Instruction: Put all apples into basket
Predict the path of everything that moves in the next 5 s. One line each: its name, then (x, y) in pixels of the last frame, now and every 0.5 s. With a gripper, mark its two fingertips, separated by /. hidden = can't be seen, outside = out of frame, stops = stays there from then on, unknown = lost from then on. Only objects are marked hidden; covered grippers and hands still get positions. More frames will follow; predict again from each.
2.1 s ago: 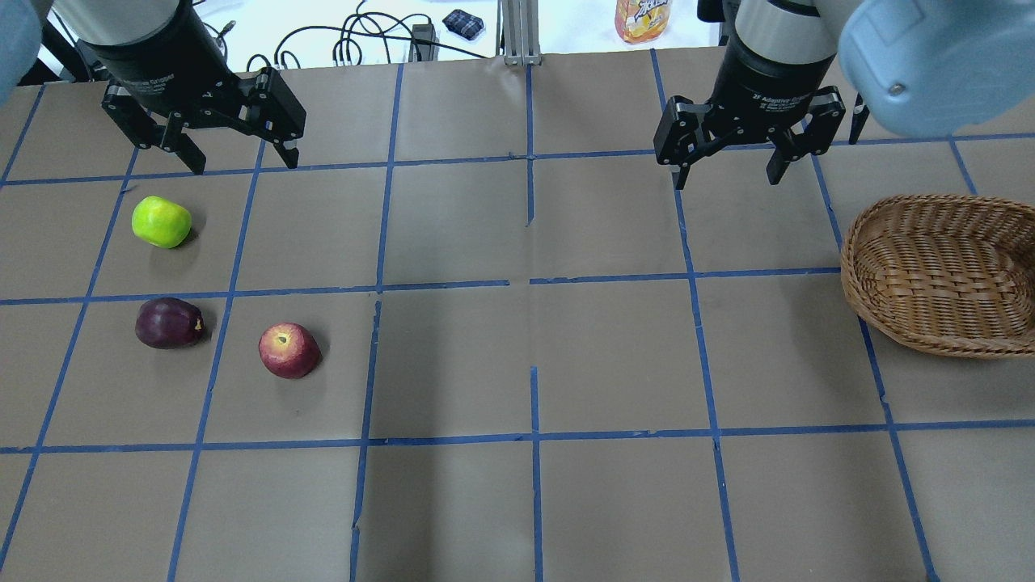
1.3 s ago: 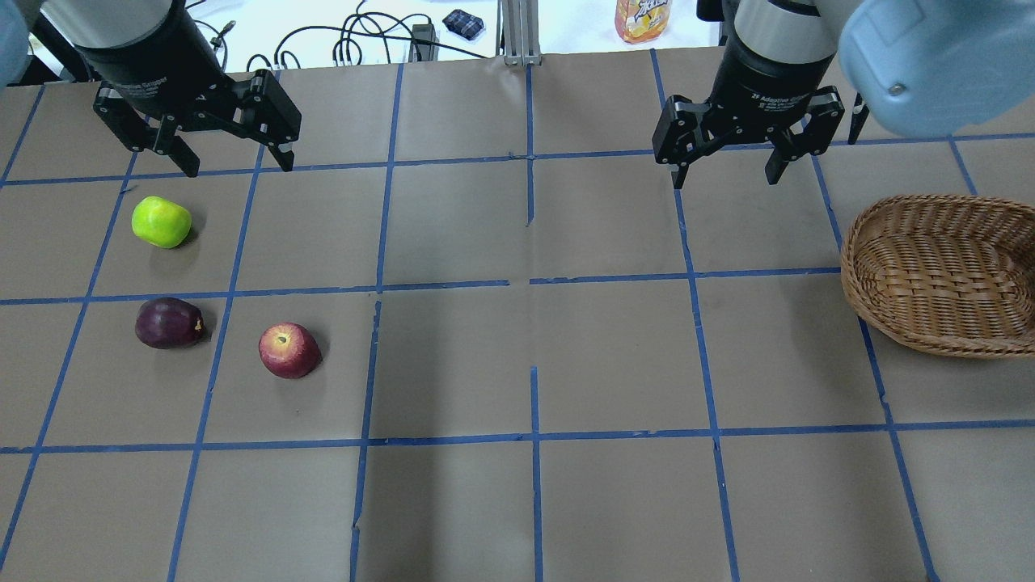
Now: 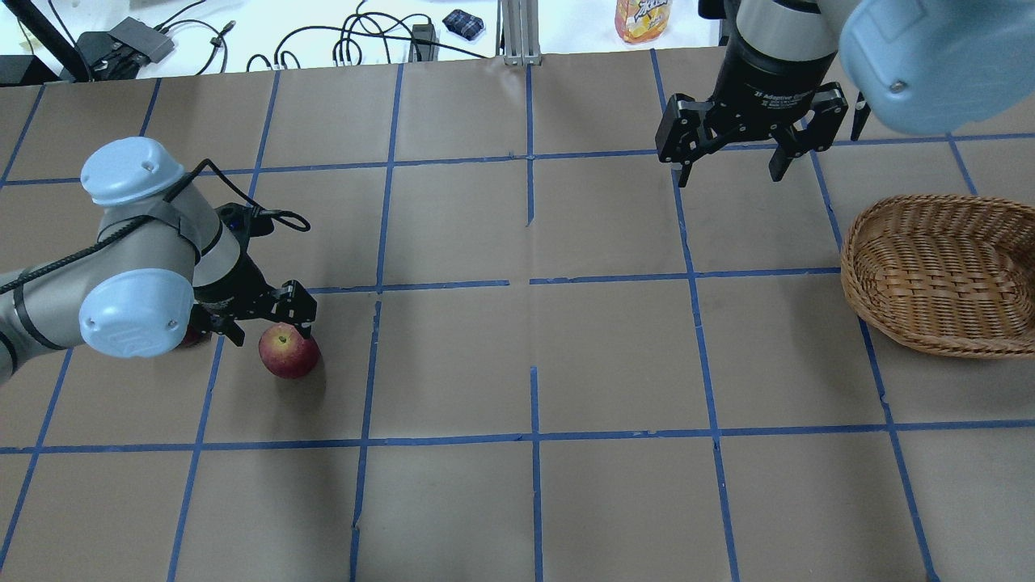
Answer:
red apple: (289, 349) (285, 350) (340, 321) (435, 271) (499, 273) (531, 267) (530, 259) (530, 259) (530, 259) (531, 258) (563, 246)
robot's left gripper: (245, 338)/(306, 331) (249, 348)/(308, 343) (272, 320)/(318, 313) (403, 269)/(449, 256) (491, 276)/(536, 267) (506, 264)/(553, 254) (421, 220)/(482, 211) (236, 231)/(300, 230) (100, 283)/(158, 291) (115, 302)/(169, 308) (140, 314)/(190, 318)
robot's right gripper: (682, 181)/(769, 176) (683, 179)/(770, 173) (683, 177)/(770, 172) (683, 178)/(770, 173) (683, 179)/(769, 174) (683, 180)/(770, 175) (682, 183)/(768, 178) (645, 185)/(726, 186) (523, 198)/(585, 202) (499, 236)/(555, 238) (506, 252)/(559, 252)

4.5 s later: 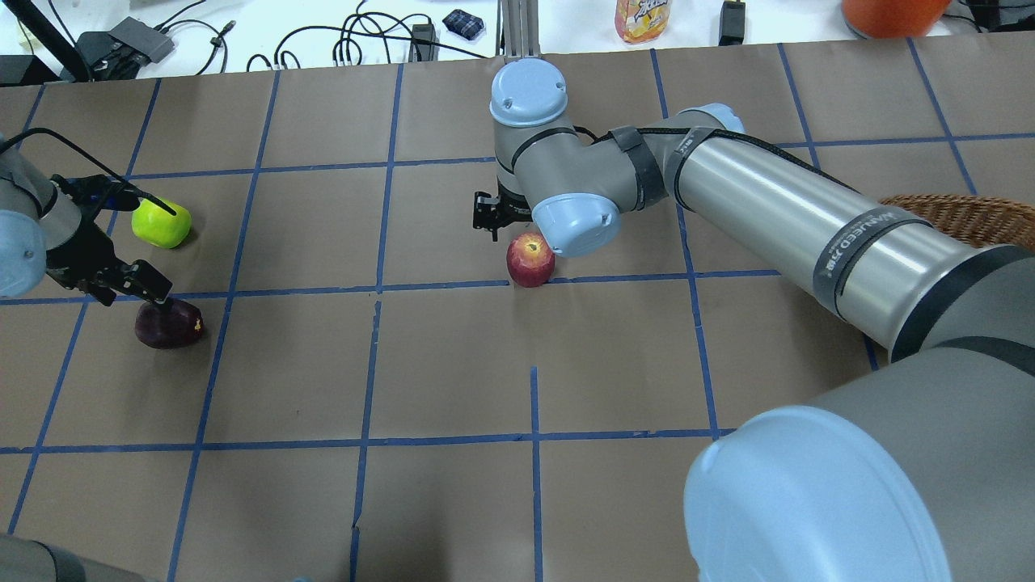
red apple: (530, 259) (562, 246) (594, 234) (626, 221) (808, 220) (947, 245) (1023, 259) (1029, 263) (1024, 270) (1024, 270) hidden
dark purple apple: (170, 323) (171, 311) (173, 298) (175, 286) (313, 243) (445, 244) (531, 257) (545, 257) stops
robot's left gripper: (115, 301)/(168, 308) (140, 313)/(189, 318) (150, 325)/(198, 329) (151, 285)/(199, 288) (328, 236)/(382, 232) (463, 247)/(515, 237) (514, 266)/(564, 253) (451, 227)/(508, 215) (281, 189)/(340, 182) (144, 208)/(196, 216) (107, 213)/(157, 229)
robot's right gripper: (499, 236)/(555, 237) (505, 252)/(559, 252) (514, 253)/(559, 252) (600, 217)/(649, 212) (823, 224)/(875, 214) (976, 253)/(1025, 244) (1022, 258)/outside (1020, 262)/outside (946, 236)/(1001, 221) (743, 205)/(805, 199) (571, 198)/(630, 199)

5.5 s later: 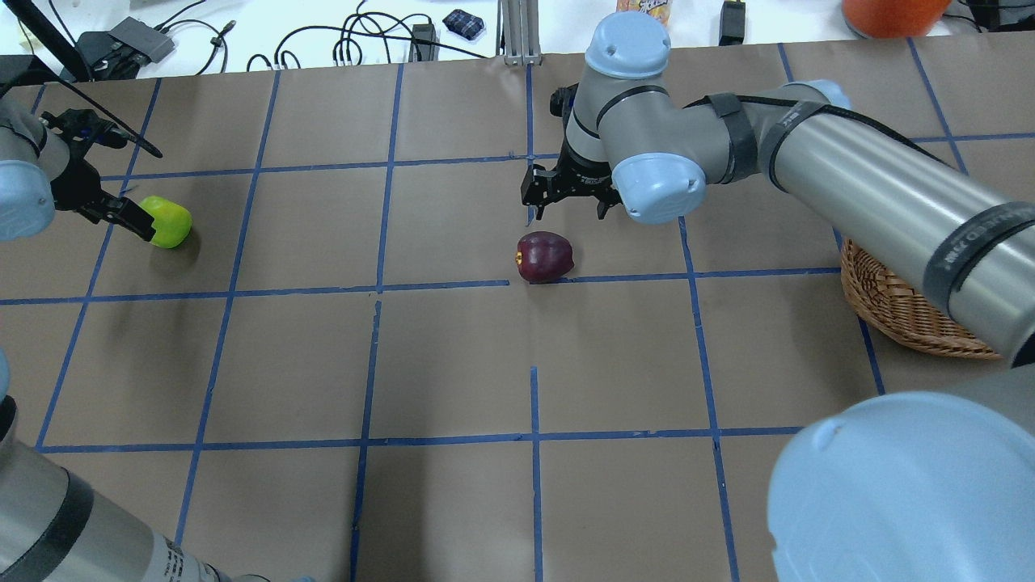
dark purple apple: (545, 257) (545, 257) (546, 258) (557, 257) (597, 241) (737, 234) (878, 237) (992, 265) (976, 272) stops
green apple: (162, 222) (162, 222) (164, 217) (188, 204) (279, 192) (382, 195) (477, 206) (546, 242) (550, 254) stops
robot's left gripper: (109, 218)/(156, 233) (132, 217)/(176, 230) (135, 213)/(176, 225) (155, 201)/(195, 211) (251, 189)/(296, 190) (361, 195)/(409, 189) (485, 220)/(534, 205) (520, 245)/(568, 232) (509, 245)/(564, 232) (424, 179)/(488, 171) (262, 162)/(341, 158)
robot's right gripper: (534, 220)/(590, 220) (518, 237)/(573, 235) (517, 248)/(572, 245) (521, 260)/(572, 257) (552, 246)/(603, 244) (718, 228)/(773, 222) (895, 240)/(951, 228) (961, 256)/(1015, 249) (952, 253)/(1008, 244) (821, 236)/(876, 222) (658, 225)/(719, 219)

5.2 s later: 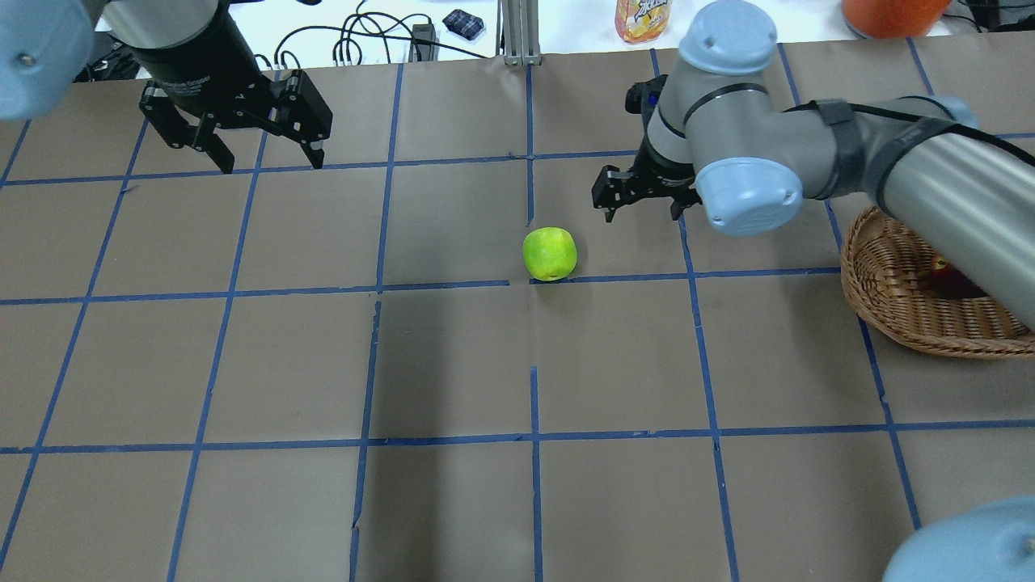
green apple: (550, 254) (550, 254) (550, 254) (553, 254) (600, 234) (772, 236) (918, 256) (906, 265) (901, 279) (896, 288) (893, 286)
robot's left gripper: (236, 167)/(318, 162) (208, 170)/(294, 165) (194, 170)/(280, 165) stops
robot's right gripper: (613, 217)/(673, 216) (538, 227)/(596, 232) (521, 249)/(577, 255) (527, 256)/(580, 260) (559, 238)/(611, 240) (746, 238)/(804, 230) (900, 263)/(956, 253) (916, 263)/(978, 253) (918, 231)/(992, 226) (810, 192)/(897, 190) (784, 192)/(872, 188)

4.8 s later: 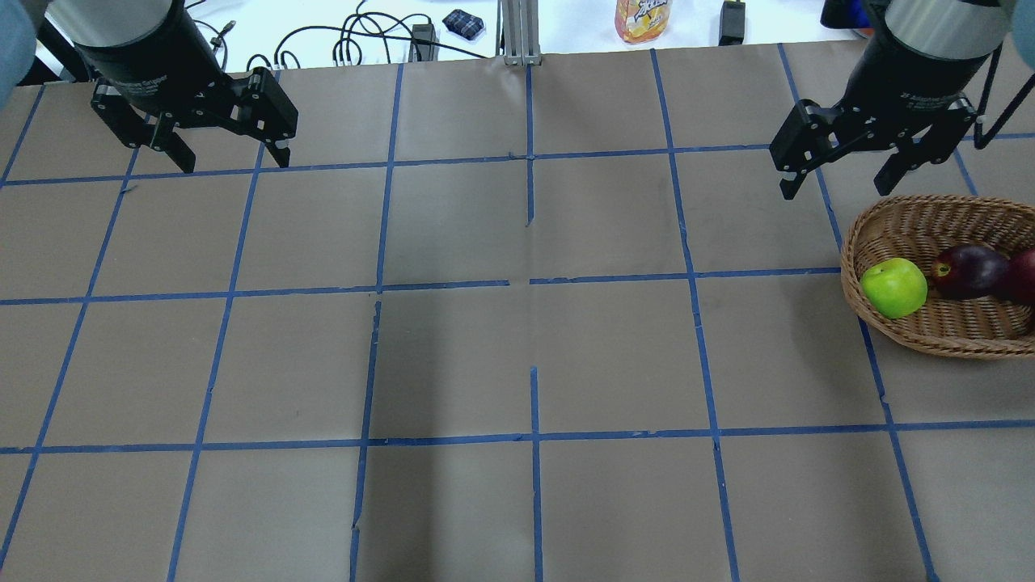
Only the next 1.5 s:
robot's right gripper: (789, 193)/(876, 190) (771, 185)/(859, 179) (713, 163)/(802, 165) (679, 141)/(769, 144)

